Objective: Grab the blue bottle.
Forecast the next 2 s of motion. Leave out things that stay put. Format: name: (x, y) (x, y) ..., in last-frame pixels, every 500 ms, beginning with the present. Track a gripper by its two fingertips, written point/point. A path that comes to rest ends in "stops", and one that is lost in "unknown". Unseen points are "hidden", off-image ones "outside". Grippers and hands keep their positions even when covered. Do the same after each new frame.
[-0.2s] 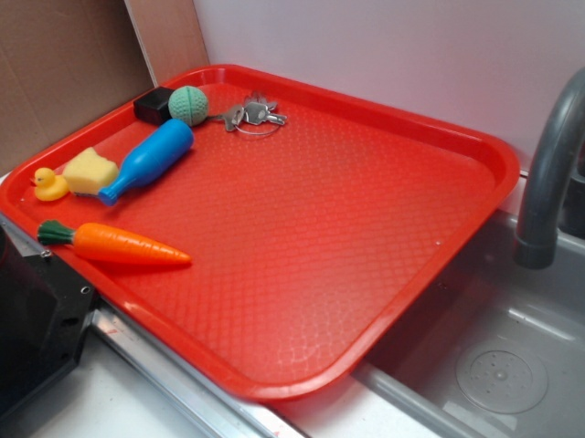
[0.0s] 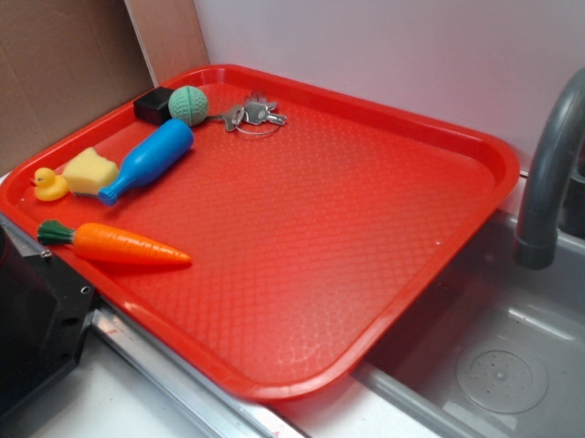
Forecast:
robot's right gripper: outside (30, 40)/(79, 56) (121, 94)/(172, 103) (137, 139)/(185, 153) (159, 154)/(199, 174)

